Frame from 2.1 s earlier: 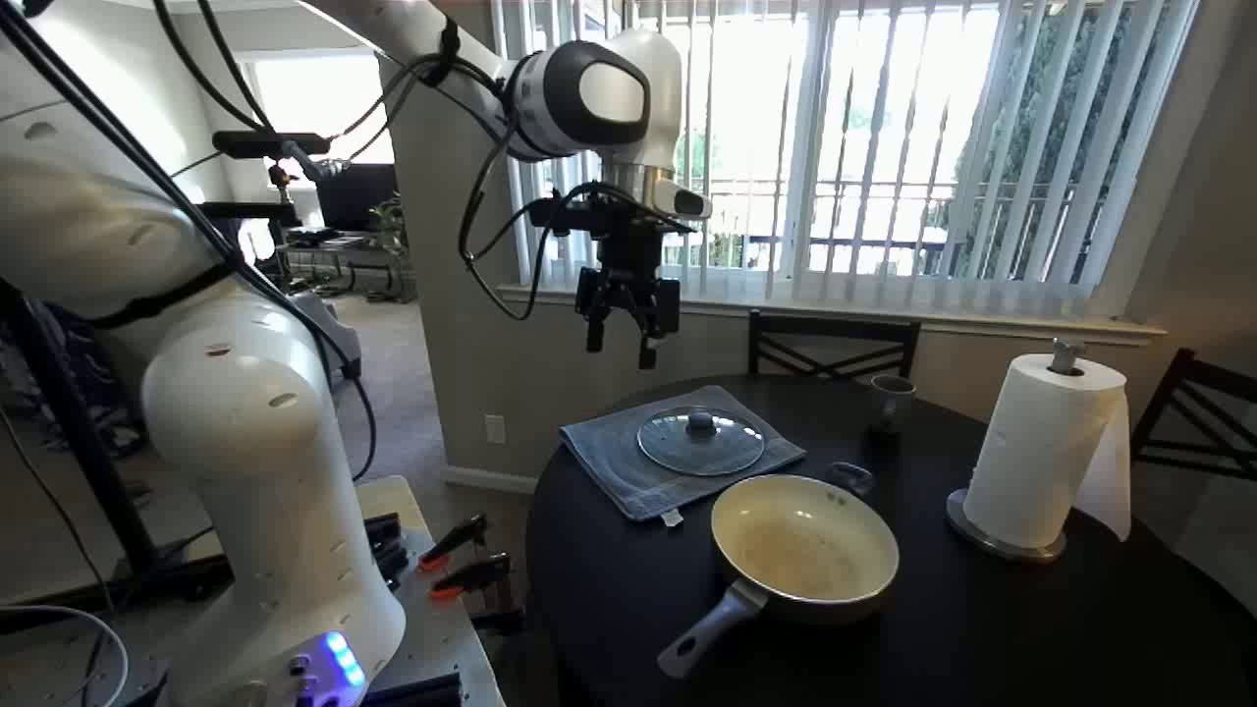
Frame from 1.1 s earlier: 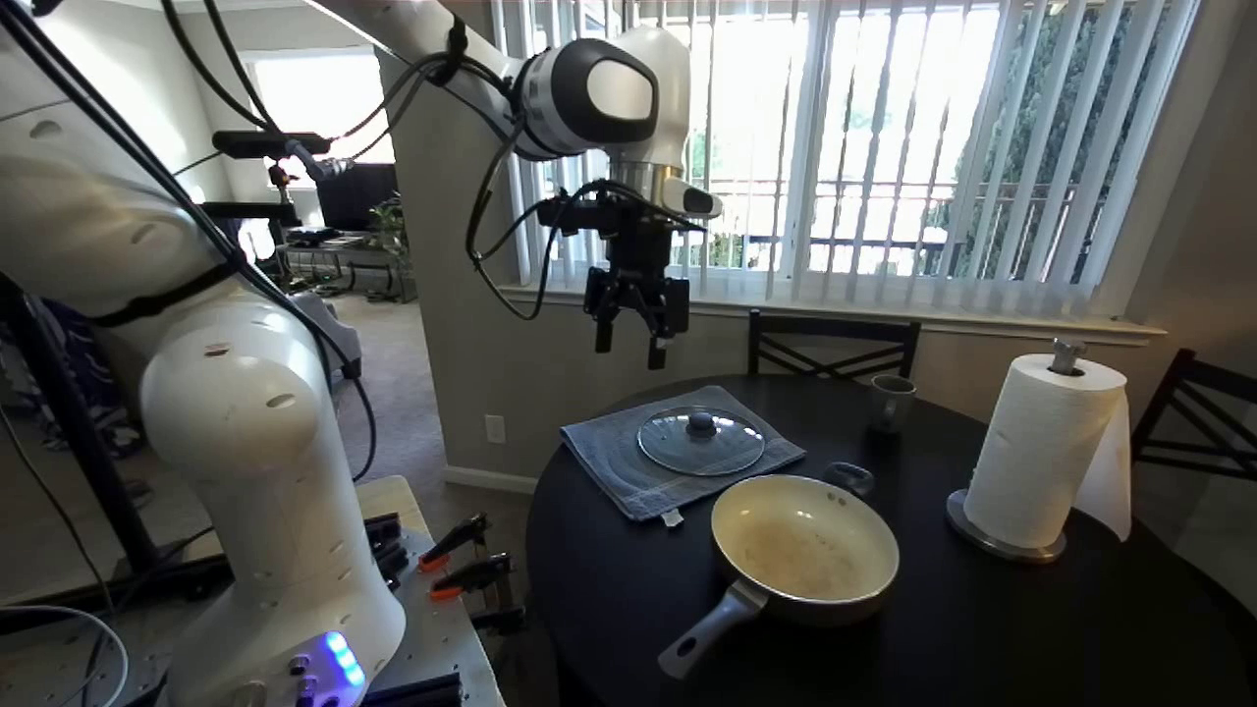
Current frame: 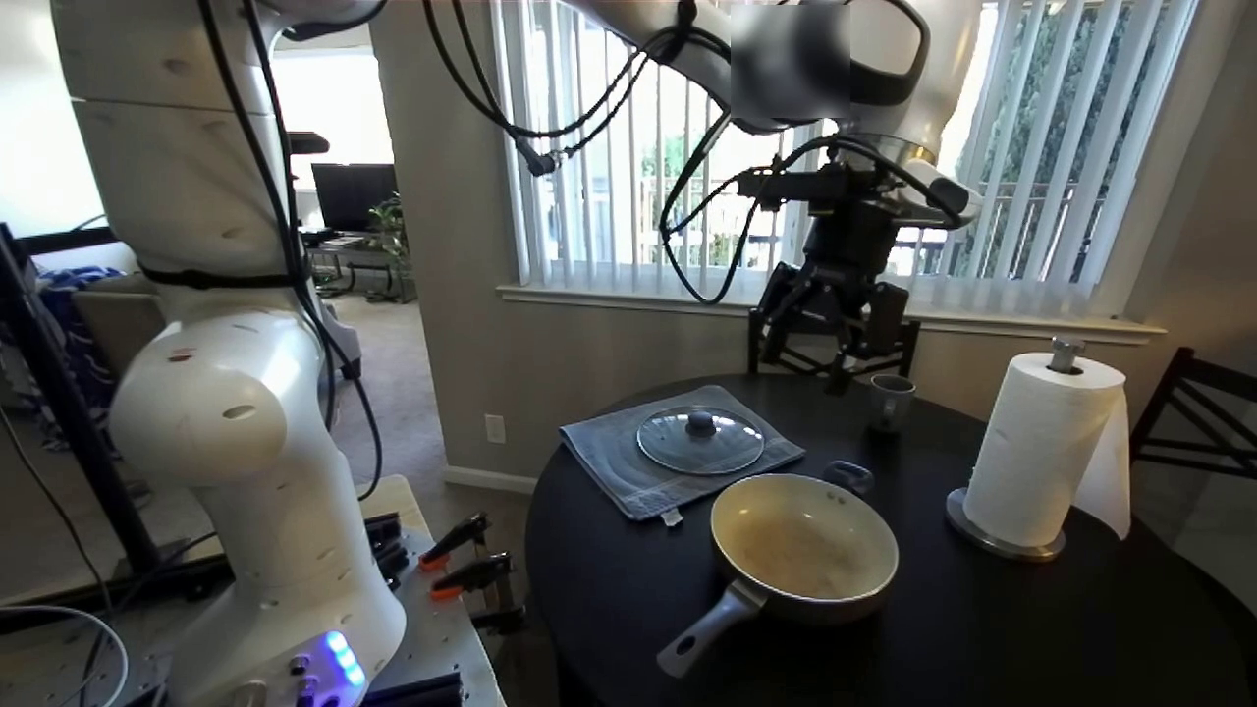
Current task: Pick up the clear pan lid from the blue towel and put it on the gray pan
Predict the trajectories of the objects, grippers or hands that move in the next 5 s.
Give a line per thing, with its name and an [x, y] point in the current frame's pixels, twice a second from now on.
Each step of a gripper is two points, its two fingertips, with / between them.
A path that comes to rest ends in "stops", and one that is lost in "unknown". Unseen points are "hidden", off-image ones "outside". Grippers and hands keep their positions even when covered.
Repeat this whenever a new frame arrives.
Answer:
gripper: [831, 392]/[771, 366] [831, 392]/[771, 366] [831, 392]/[771, 366] [797, 327]/[743, 316] [732, 326]/[685, 331] [734, 329]/[688, 335] [734, 329]/[688, 335] [734, 329]/[688, 335] [727, 309]/[684, 312] [694, 339]/[655, 339] [712, 386]/[676, 381]

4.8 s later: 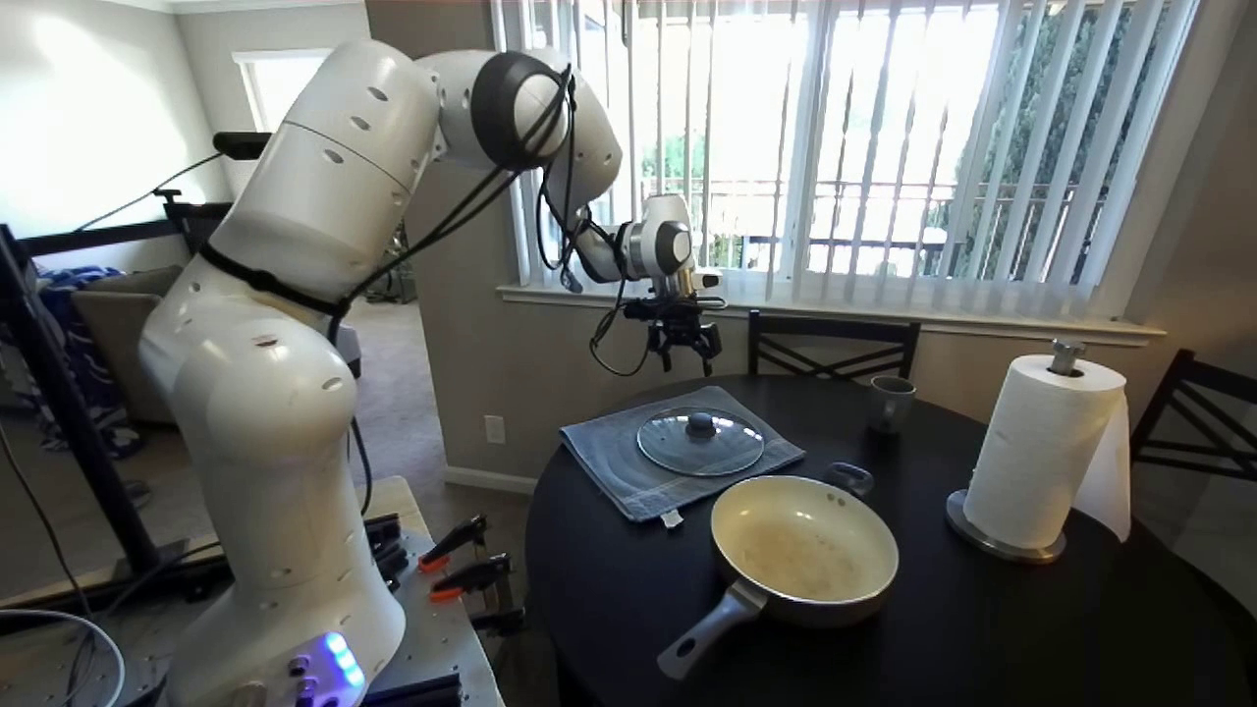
clear glass pan lid: [701, 438] [701, 438] [701, 438] [701, 438] [701, 438] [701, 438] [701, 438] [701, 438] [703, 437] [716, 426] [740, 425]
gripper: [707, 374]/[670, 371] [709, 398]/[675, 389] [714, 418]/[681, 405] [723, 430]/[691, 415] [722, 432]/[694, 418] [714, 429]/[695, 420] [721, 430]/[690, 417] [713, 429]/[692, 420] [712, 429]/[693, 420] [730, 417]/[711, 408] [745, 394]/[726, 386]

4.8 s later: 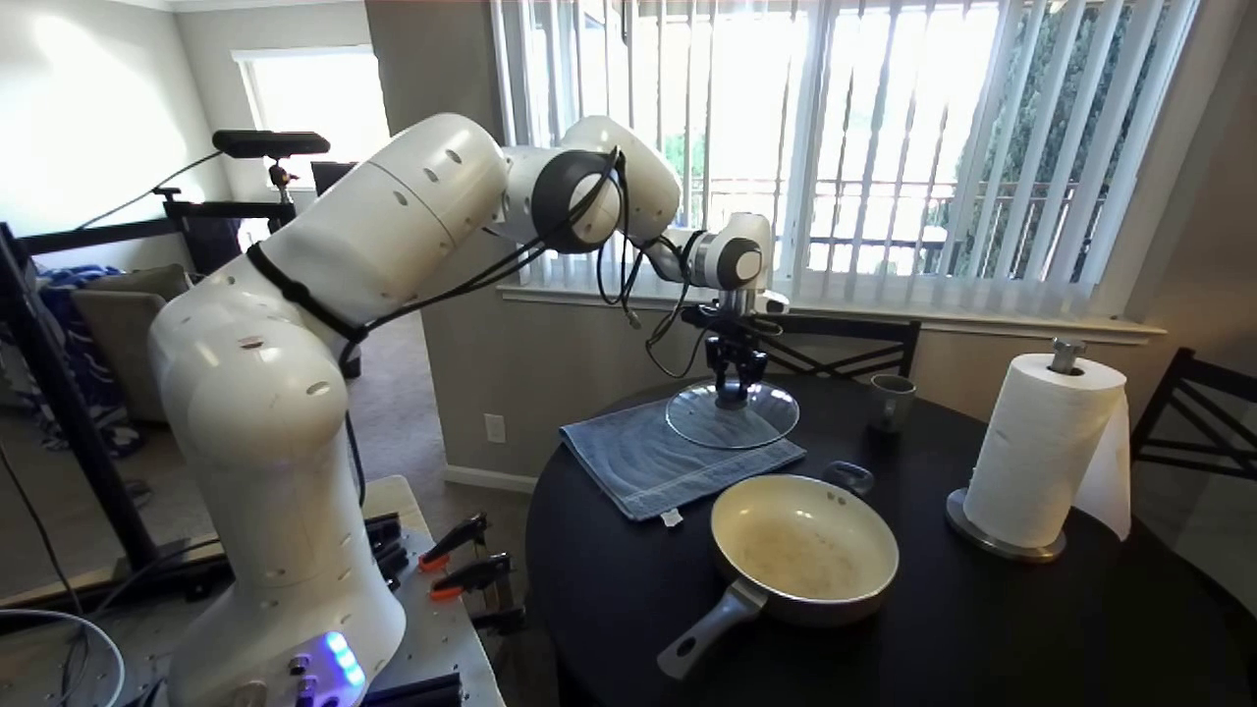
clear glass pan lid: [731, 412] [754, 443] [778, 473] [796, 504] [801, 516] [805, 521] [808, 524] [809, 525] [807, 529] stops
gripper: [741, 401]/[722, 392] [757, 399]/[737, 391] [786, 448]/[767, 433] [807, 493]/[791, 473] [807, 502]/[791, 481] [815, 512]/[799, 490] [817, 512]/[801, 490] [819, 512]/[804, 490] [815, 516]/[802, 493] [811, 522]/[799, 498] [810, 529]/[790, 492]

